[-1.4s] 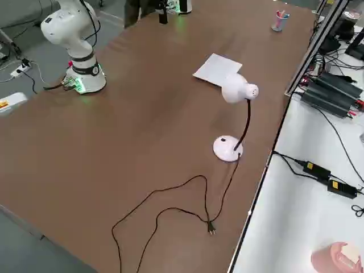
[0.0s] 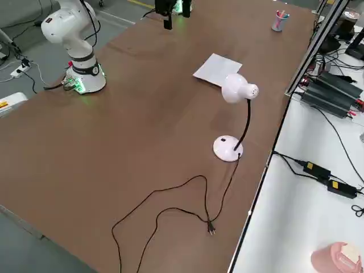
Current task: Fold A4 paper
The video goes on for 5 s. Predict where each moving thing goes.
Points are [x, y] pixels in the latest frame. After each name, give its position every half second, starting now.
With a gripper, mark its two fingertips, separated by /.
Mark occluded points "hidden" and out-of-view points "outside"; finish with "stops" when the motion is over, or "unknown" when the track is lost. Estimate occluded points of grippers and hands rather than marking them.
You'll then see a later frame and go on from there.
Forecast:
left gripper: [168, 29]/[187, 17] [180, 35]/[195, 23] [193, 42]/[204, 28] [203, 49]/[211, 34] [202, 56]/[209, 44] [201, 63]/[206, 54] [201, 68]/[204, 62] [201, 72]/[204, 67] [201, 76]/[204, 71] [202, 81]/[205, 76] [203, 86]/[206, 79]
right gripper: outside outside outside [256, 16]/[257, 15] [249, 31]/[251, 30] [243, 47]/[244, 46] [238, 58]/[239, 57] [234, 61]/[236, 61] [233, 63]/[234, 62] stops

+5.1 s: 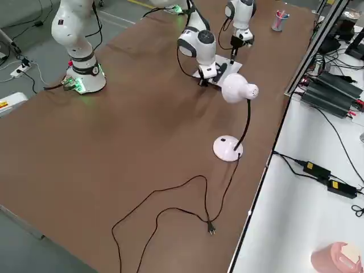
white A4 paper sheet: [218, 70] [218, 69] [218, 69] [219, 68] [219, 67] [220, 66] [221, 65] [222, 64] [222, 63] stops
left gripper: [204, 86]/[206, 80] [205, 84]/[207, 79] [206, 82]/[208, 79] [208, 80]/[209, 78] [209, 78]/[210, 76] [210, 76]/[211, 75] [212, 74]/[212, 72] [213, 70]/[214, 69] [215, 67]/[216, 65] stops

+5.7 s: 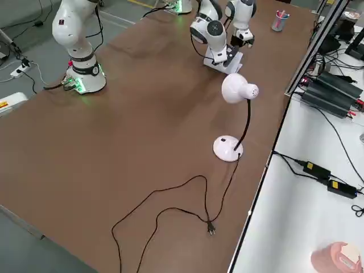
left gripper: [216, 65]/[217, 63] [215, 67]/[216, 65] [214, 68]/[215, 66] [213, 70]/[214, 68] [212, 70]/[213, 68] [212, 70]/[213, 68] [214, 65]/[215, 64] [211, 63]/[212, 62] [206, 62]/[207, 61] [207, 62]/[208, 61] [209, 63]/[210, 61]
right gripper: [231, 64]/[233, 64] [233, 63]/[234, 62] [234, 62]/[236, 61] [236, 60]/[238, 59] [241, 54]/[242, 54] [247, 50]/[248, 50] [259, 41]/[261, 40] [265, 36]/[267, 36] [268, 34]/[270, 33] [274, 26]/[276, 26] [280, 20]/[282, 19]

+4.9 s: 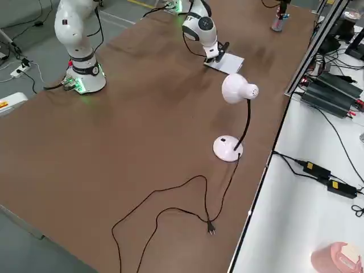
left gripper: [209, 63]/[210, 61] [212, 65]/[213, 63] [215, 67]/[216, 65] [218, 69]/[219, 67] [222, 70]/[223, 69] [225, 72]/[226, 70] [228, 66]/[230, 64] [232, 54]/[233, 52] [219, 48]/[221, 45] [196, 50]/[203, 39] [185, 47]/[196, 34]

